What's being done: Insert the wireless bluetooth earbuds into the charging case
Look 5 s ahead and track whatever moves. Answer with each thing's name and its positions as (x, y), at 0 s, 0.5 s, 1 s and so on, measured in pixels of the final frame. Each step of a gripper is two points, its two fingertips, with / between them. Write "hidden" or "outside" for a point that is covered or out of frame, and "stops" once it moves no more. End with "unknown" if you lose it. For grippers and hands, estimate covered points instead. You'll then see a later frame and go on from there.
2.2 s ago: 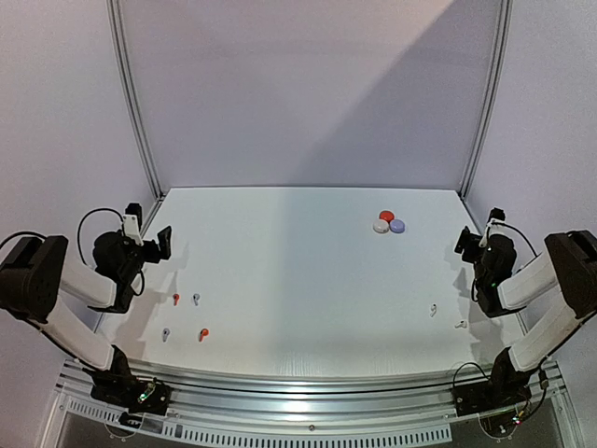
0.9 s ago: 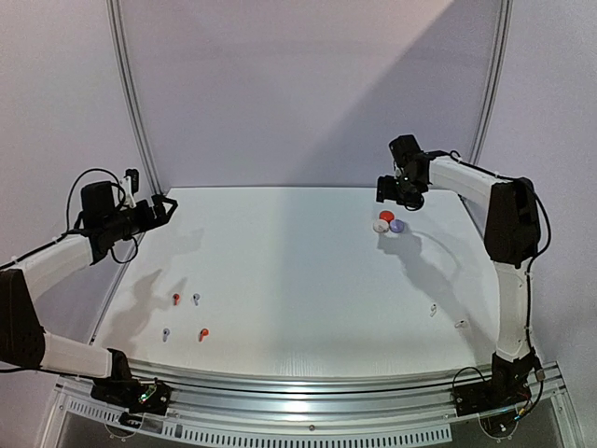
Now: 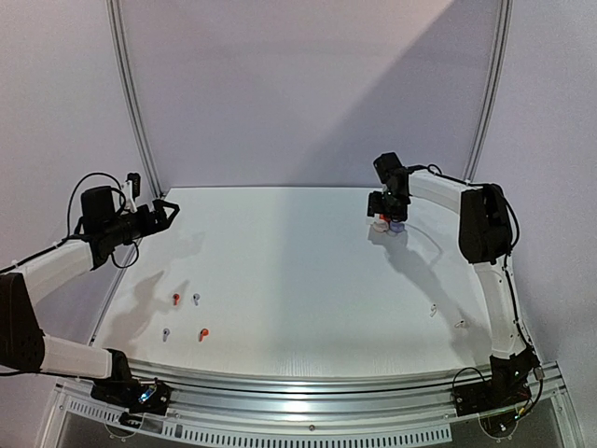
pale pink charging case: (381, 226) (381, 226) (380, 226) hidden hidden (258, 152) (245, 160) (241, 165) (239, 178) (239, 188) (239, 190)
robot's left gripper: (156, 216)/(178, 208) (156, 215)/(178, 207) (156, 215)/(179, 208) (155, 215)/(178, 208) (171, 184)/(190, 184) (218, 151)/(223, 160) (239, 156)/(240, 159) (239, 160)/(240, 162) (236, 173)/(236, 179) (239, 183)/(238, 190) (239, 184)/(238, 191)
robot's right gripper: (373, 213)/(393, 216) (368, 221)/(387, 223) (367, 224)/(388, 225) (369, 226)/(383, 225) (338, 200)/(352, 195) (251, 160)/(266, 143) (234, 171)/(246, 150) (229, 183)/(252, 144) (253, 182)/(262, 162) (245, 195)/(248, 183) (245, 196)/(246, 189)

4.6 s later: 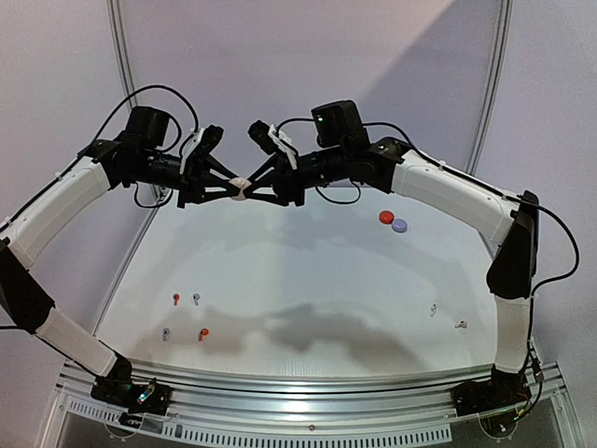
pale pink charging case: (239, 189) (240, 190) (242, 189) (242, 187) (241, 198) (238, 201) (255, 142) (249, 127) stops
robot's left gripper: (239, 184)/(238, 191) (239, 185)/(238, 191) (238, 163)/(240, 190) (236, 158)/(239, 186) (230, 155)/(233, 184) (219, 151)/(226, 175) (212, 181)/(213, 198) (234, 140)/(236, 152) (242, 135)/(243, 142) stops
robot's right gripper: (244, 196)/(247, 186) (244, 196)/(246, 189) (247, 195)/(248, 189) (246, 193)/(247, 187) (248, 203)/(249, 197) (247, 208)/(247, 202) (260, 153)/(263, 149) (255, 137)/(257, 133) stops

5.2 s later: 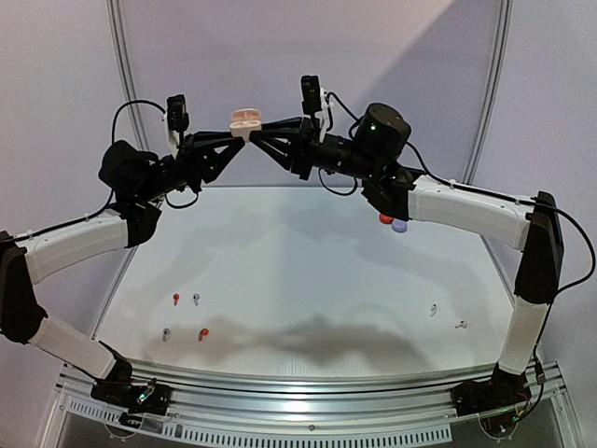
pale pink charging case: (245, 125) (244, 132) (242, 154) (235, 157) (230, 155) (227, 154) stops
white earbud: (461, 325) (461, 325) (461, 325) (461, 325) (461, 325) (461, 325) (461, 325) (461, 323) (457, 316) (418, 303) (353, 300)
robot's left gripper: (242, 136)/(242, 141) (239, 141)/(240, 147) (235, 163)/(238, 168) (227, 165)/(230, 170) (223, 164)/(226, 169) (223, 164)/(226, 169) (221, 164)/(224, 168) stops
robot's right gripper: (251, 137)/(253, 133) (257, 161)/(266, 149) (372, 165)/(395, 171) (462, 296)/(479, 307) (460, 306)/(472, 316) (459, 314)/(469, 321) (461, 322)/(469, 327) (461, 322)/(465, 324) (464, 310)/(468, 312) (424, 272)/(429, 272) (361, 292)/(365, 291)

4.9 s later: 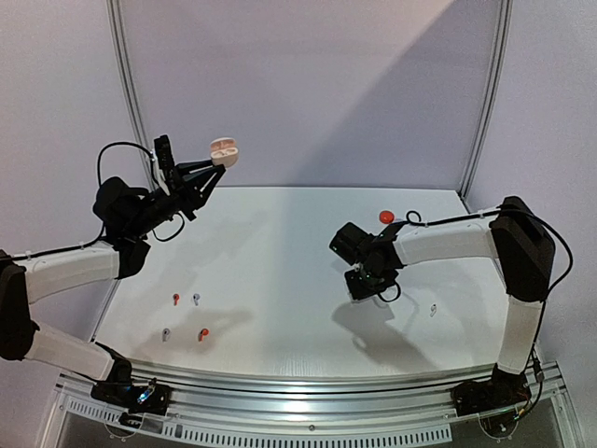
white earbud: (354, 300) (349, 301) (347, 301) (354, 297) (356, 298) (356, 298) (357, 298) (357, 298) (358, 298) (358, 298) (356, 287)
robot's right gripper: (363, 288)/(368, 287) (355, 297)/(359, 296) (348, 299)/(358, 296) (349, 294)/(362, 290) (341, 291)/(355, 287) (349, 293)/(357, 290) stops

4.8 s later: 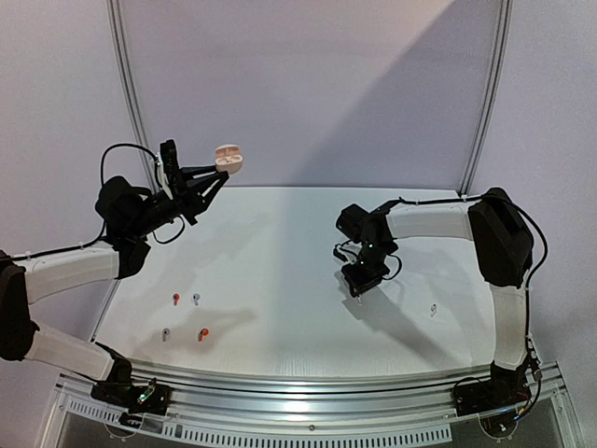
pale pink charging case: (229, 159) (229, 156) (229, 154) (242, 154) (256, 152) stops
white earbud: (358, 298) (352, 264) (346, 230) (321, 162) (297, 105) hidden hidden hidden hidden hidden hidden
robot's left gripper: (222, 168)/(225, 174) (222, 168)/(225, 174) (221, 166)/(225, 171) (232, 161)/(237, 166) (251, 160)/(256, 165) stops
robot's right gripper: (353, 296)/(358, 293) (354, 296)/(357, 294) (350, 270)/(354, 268) (329, 131)/(333, 131) (276, 85)/(281, 85) (257, 113)/(262, 112) (257, 123)/(263, 122) (258, 125)/(263, 124) (256, 130)/(261, 129) (256, 134)/(261, 133) (257, 139)/(263, 138)

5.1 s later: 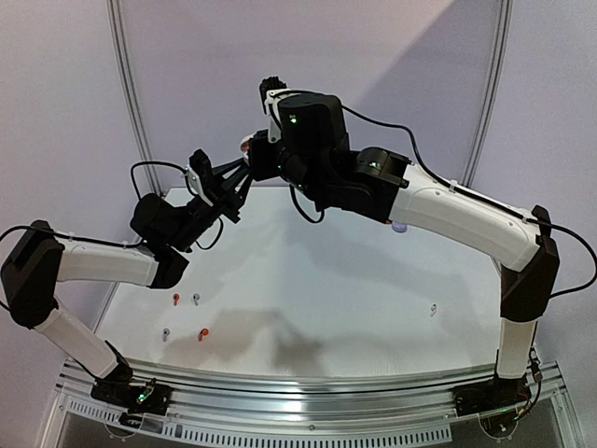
pale pink charging case: (255, 150) (255, 150) (255, 151) (253, 151) (252, 149) (253, 154) (262, 174) (267, 198) stops
white earbud: hidden hidden hidden hidden (249, 154) (252, 158) (261, 177) (264, 201) stops
robot's left gripper: (249, 159)/(255, 165) (249, 160)/(255, 165) (249, 161)/(255, 166) (247, 160)/(253, 165) (247, 159)/(253, 164) (246, 162)/(252, 167) (256, 182)/(259, 188) (261, 207)/(260, 214) stops
robot's right gripper: (257, 139)/(263, 138) (254, 143)/(262, 141) (247, 148)/(266, 143) (241, 146)/(274, 138) (246, 126)/(289, 115) (367, 101)/(398, 112) (423, 250)/(449, 257) (432, 281)/(456, 288) (429, 288)/(448, 292) (429, 302)/(443, 306) (431, 304)/(437, 306)

